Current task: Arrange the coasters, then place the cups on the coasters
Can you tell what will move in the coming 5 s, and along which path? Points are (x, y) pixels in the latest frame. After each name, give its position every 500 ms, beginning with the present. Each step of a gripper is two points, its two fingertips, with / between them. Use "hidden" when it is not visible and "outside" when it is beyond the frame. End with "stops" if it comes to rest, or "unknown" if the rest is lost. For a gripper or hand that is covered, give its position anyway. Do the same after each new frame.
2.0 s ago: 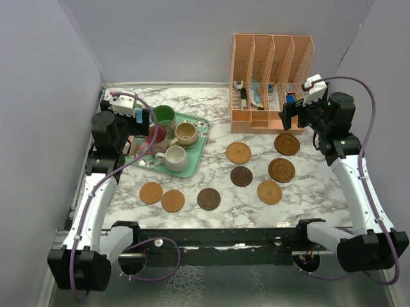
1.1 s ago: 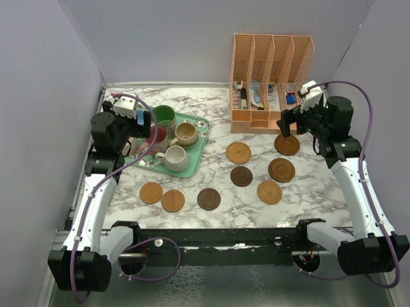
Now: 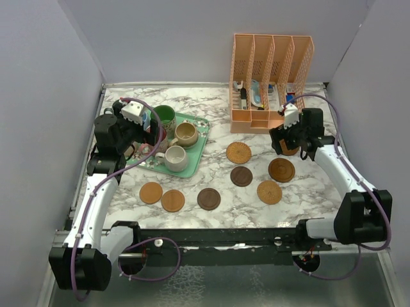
woven tan coaster: (238, 152) (238, 152) (238, 152) (238, 152) (238, 152) (238, 152) (238, 152) (238, 152) (236, 152) (228, 152) (217, 151)
brown ringed wooden coaster: (287, 145) (287, 145) (287, 145) (287, 145) (286, 145) (282, 148) (278, 150) (270, 151) (263, 153) (254, 155) (241, 155)
robot's left gripper: (137, 116)/(160, 126) (145, 119)/(166, 130) (159, 119)/(179, 132) (166, 120)/(184, 134) (166, 122)/(184, 135) (162, 124)/(180, 137) (156, 124)/(175, 137) stops
robot's right gripper: (273, 145)/(291, 135) (272, 148)/(286, 141) (271, 149)/(283, 144) (273, 150)/(284, 145) (274, 150)/(282, 146) (271, 152)/(278, 149) (268, 154)/(274, 151) (259, 157)/(264, 153) (256, 159)/(260, 154) (245, 163)/(249, 158) (233, 163)/(237, 158)

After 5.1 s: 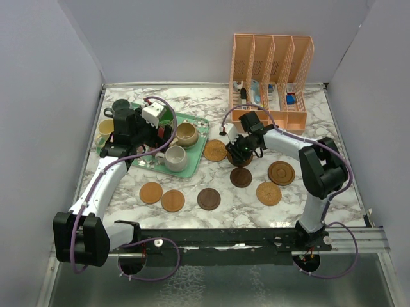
brown ringed wooden coaster: (281, 173) (281, 173) (281, 173) (281, 173) (281, 173) (282, 174) (282, 174) (282, 174) (269, 156) (265, 152) (265, 152)
robot's right gripper: (234, 163)/(237, 158) (235, 158)/(239, 152) (235, 162)/(238, 157) (235, 162)/(238, 156) (233, 160)/(238, 150) (258, 164)/(266, 155) (269, 179)/(277, 170) (270, 178)/(277, 171) (259, 163)/(264, 157) (255, 158)/(260, 152) (251, 156)/(258, 147)

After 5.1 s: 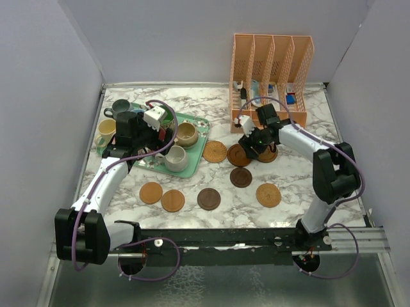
brown ringed wooden coaster: (240, 155) (240, 155) (243, 153) (250, 149) (253, 148) (255, 150) stops
brown ringed wooden coaster: (265, 152) (265, 152) (269, 151) (276, 151) (279, 152) stops
robot's right gripper: (247, 157)/(253, 148) (234, 165)/(239, 154) (236, 160)/(242, 150) (246, 157)/(252, 147) (249, 160)/(255, 149) (253, 163)/(257, 153) (253, 163)/(258, 153) (248, 160)/(254, 149) (228, 159)/(232, 147) (210, 154)/(213, 145) (212, 155)/(215, 148)

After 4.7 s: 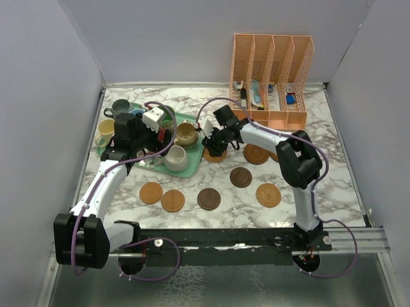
woven tan coaster: (215, 152) (218, 155) (227, 155) (229, 154) stops
woven tan coaster: (268, 195) (268, 195) (268, 195) (268, 195) (268, 195) (268, 195) (268, 195) (269, 195) (283, 188) (305, 175) (311, 158)
robot's right gripper: (210, 155)/(213, 147) (217, 158)/(219, 151) (225, 157)/(228, 151) (227, 156)/(230, 150) (227, 156)/(231, 147) (228, 155)/(233, 144) (255, 181)/(258, 170) (268, 194)/(271, 183) (282, 187)/(286, 178) (305, 173)/(312, 166) (311, 157)/(319, 151)

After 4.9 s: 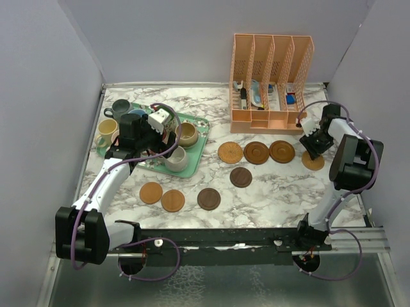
woven tan coaster: (313, 160) (306, 152) (304, 150) (304, 150) (304, 150) (304, 150) (304, 152) stops
robot's left gripper: (161, 132)/(178, 145) (161, 133)/(178, 145) (161, 134)/(178, 146) (161, 134)/(178, 146) (161, 134)/(178, 146) (161, 134)/(178, 146) (161, 133)/(178, 146) (162, 131)/(179, 144) (162, 130)/(179, 143) (160, 132)/(177, 145) (168, 137)/(183, 153)
robot's right gripper: (312, 159)/(319, 153) (305, 151)/(312, 147) (302, 149)/(309, 145) (303, 149)/(310, 145) (303, 150)/(310, 145) (303, 150)/(310, 145) (303, 150)/(310, 145) (298, 147)/(306, 141) (270, 157)/(277, 149) (236, 179)/(238, 170) (238, 182)/(240, 173)

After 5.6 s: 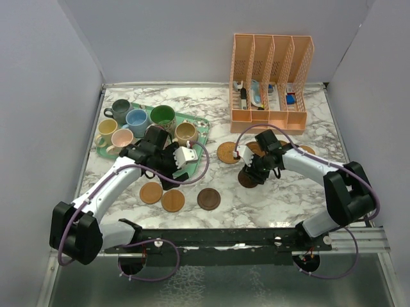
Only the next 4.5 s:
dark walnut coaster: (249, 178) (272, 176) (292, 177) (307, 178) stops
dark walnut coaster: (209, 199) (209, 199) (209, 199) (209, 199) (209, 199) (209, 199) (209, 198) (213, 193) (236, 186) (245, 183)
robot's left gripper: (174, 165)/(180, 186) (187, 174)/(188, 196) (192, 172)/(195, 193) (193, 170)/(196, 192) (198, 169)/(200, 191) (201, 189)/(198, 211) (211, 190)/(206, 210) (217, 189)/(212, 205) (240, 184)/(234, 199) (251, 183)/(246, 198)
robot's right gripper: (253, 182)/(255, 174) (274, 181)/(278, 174) (305, 182)/(309, 177) (312, 183)/(316, 177) (284, 157)/(289, 150) (271, 151)/(277, 145) (270, 153)/(276, 147) (270, 153)/(276, 148) (275, 155)/(282, 150) (275, 156)/(282, 151)

